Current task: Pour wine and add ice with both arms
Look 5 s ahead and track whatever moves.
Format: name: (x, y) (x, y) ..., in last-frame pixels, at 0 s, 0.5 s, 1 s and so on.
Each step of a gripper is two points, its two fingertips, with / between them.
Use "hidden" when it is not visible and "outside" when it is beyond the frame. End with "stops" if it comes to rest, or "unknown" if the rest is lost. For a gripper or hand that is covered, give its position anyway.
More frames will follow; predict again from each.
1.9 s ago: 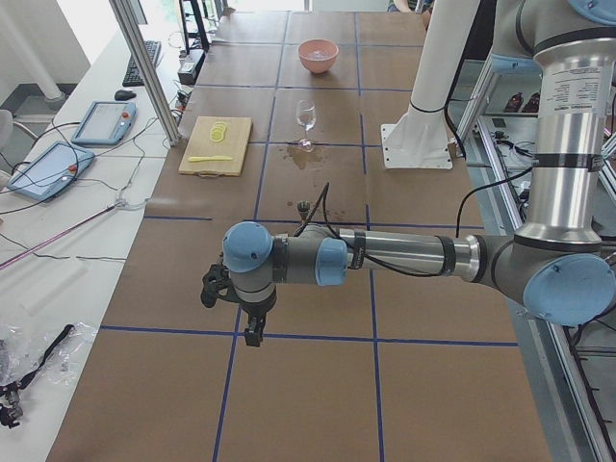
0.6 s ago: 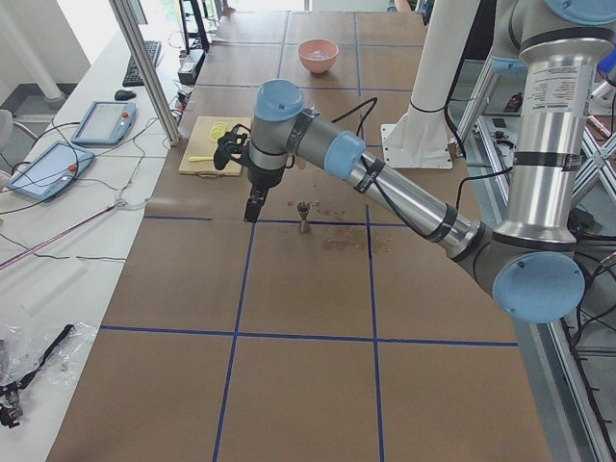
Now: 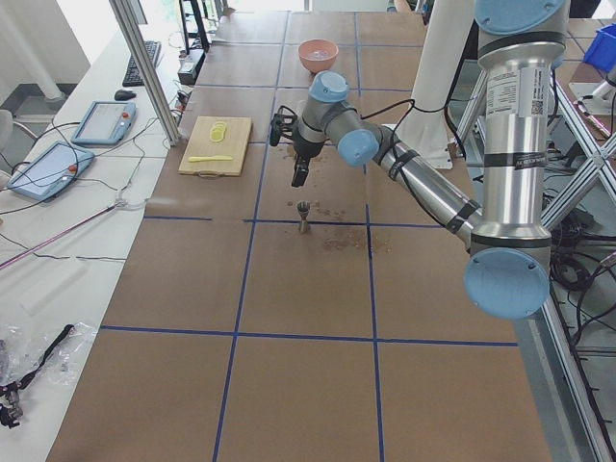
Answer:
robot's left gripper: (297, 188)/(300, 163) (315, 202)/(315, 178) (329, 210)/(327, 188) (326, 213)/(323, 193) (316, 216)/(314, 196) (312, 228)/(310, 207) (307, 226)/(307, 207) (306, 228)/(305, 209) (305, 229)/(304, 210) (303, 230)/(302, 213) (302, 228)/(301, 214)

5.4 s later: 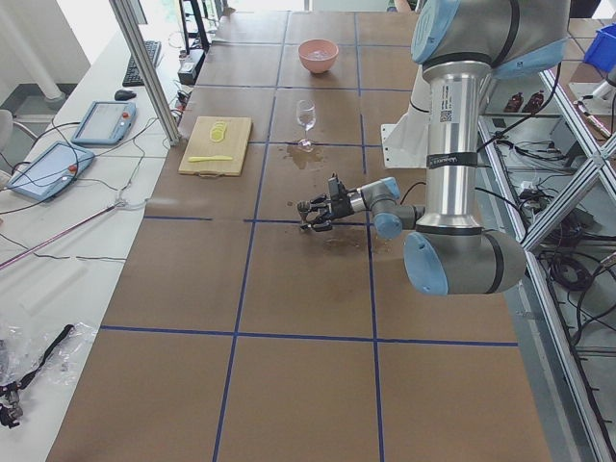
steel jigger: (304, 217) (304, 217) (301, 213) (297, 202) (293, 174) (290, 139) (290, 126) (292, 121) (294, 117) (296, 113) (299, 110)
robot's left gripper: (301, 227)/(300, 214) (299, 226)/(299, 215) (297, 221)/(297, 217) (292, 210)/(291, 206) (285, 178)/(285, 174) (283, 141)/(284, 137) (285, 133)/(286, 129) (286, 125)/(287, 121) (287, 123)/(289, 121) (289, 116)/(291, 114) (291, 114)/(294, 114)
robot's right gripper: (300, 4)/(302, 1) (300, 4)/(302, 1) (300, 4)/(302, 1) (300, 3)/(301, 0) (300, 3)/(301, 0) (300, 3)/(301, 1) (300, 3)/(301, 1) (299, 3)/(301, 1) (298, 5)/(300, 2) (298, 12)/(300, 8) (297, 18)/(300, 13)

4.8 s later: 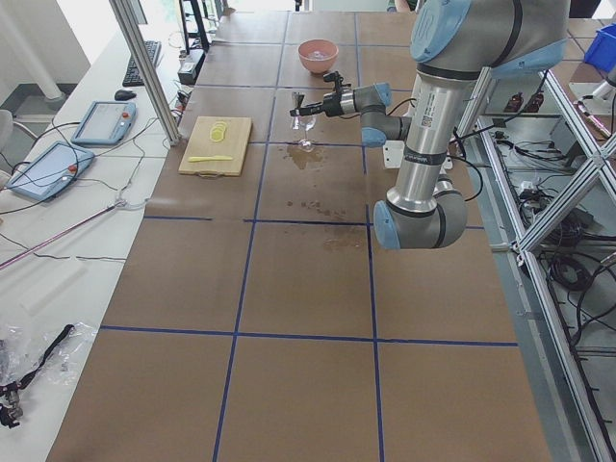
steel jigger: (297, 111) (301, 109) (301, 109) (301, 109) (299, 109) (297, 109) (295, 108) (294, 107) (294, 105) (294, 114) (294, 125)

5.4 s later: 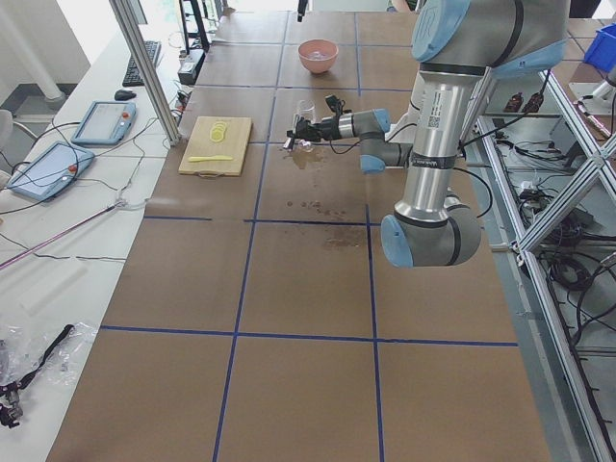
steel jigger: (294, 134) (295, 150) (297, 166) (298, 175) (298, 176) (298, 180) (298, 184) (298, 188) (301, 195) (305, 202) (308, 209)
robot's left gripper: (287, 139)/(289, 141) (289, 164)/(291, 166) (289, 173)/(292, 173) (290, 176)/(293, 176) (290, 178)/(293, 177) (290, 179)/(293, 179) (290, 179)/(293, 179) (290, 192)/(293, 190) (293, 205)/(295, 201) (299, 218)/(300, 213) (301, 213)/(302, 209)
robot's right gripper: (300, 26)/(303, 20) (305, 38)/(308, 31) (314, 53)/(315, 45) (317, 61)/(318, 52) (318, 62)/(319, 54) (317, 61)/(318, 58) (316, 56)/(316, 54) (315, 53)/(316, 51) (315, 50)/(315, 48) stops

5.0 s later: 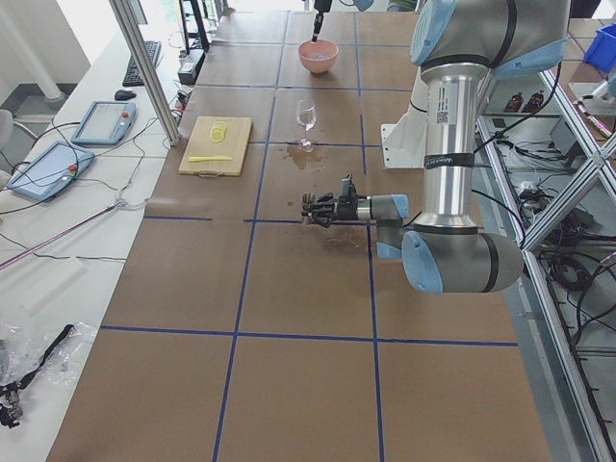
robot's left gripper: (301, 213)/(302, 209) (302, 213)/(303, 209) (302, 214)/(303, 210) (302, 216)/(303, 211) (302, 217)/(303, 212) (302, 221)/(305, 209) (305, 224)/(311, 206) (308, 227)/(316, 209) (318, 232)/(327, 213) (336, 232)/(344, 211) (349, 231)/(354, 208)
robot's right gripper: (314, 45)/(314, 44) (314, 45)/(314, 43) (314, 45)/(314, 43) (314, 45)/(314, 43) (314, 45)/(314, 43) (313, 44)/(314, 43) (311, 45)/(311, 44) (307, 48)/(307, 48) (306, 55)/(306, 56) (300, 64)/(301, 65) (302, 80)/(303, 81)

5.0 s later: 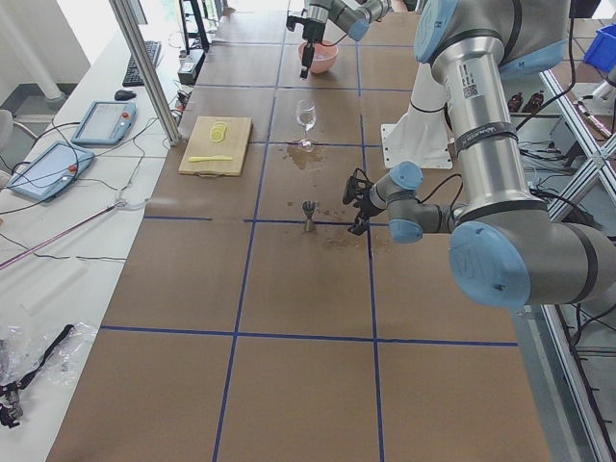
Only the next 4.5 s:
robot's left gripper: (349, 231)/(354, 208) (349, 230)/(352, 206) (352, 225)/(354, 201) (350, 224)/(353, 200) (342, 220)/(347, 196) (307, 222)/(318, 198) (252, 240)/(268, 217) (234, 284)/(251, 257) (244, 311)/(259, 280) (249, 322)/(263, 290)
robot's right gripper: (301, 78)/(302, 79) (309, 94)/(310, 94) (306, 99)/(307, 99) (305, 98)/(306, 98) (304, 84)/(308, 84) (296, 70)/(299, 67) (292, 64)/(291, 54) (287, 40)/(283, 31) (294, 26)/(292, 18) (298, 15)/(297, 8)

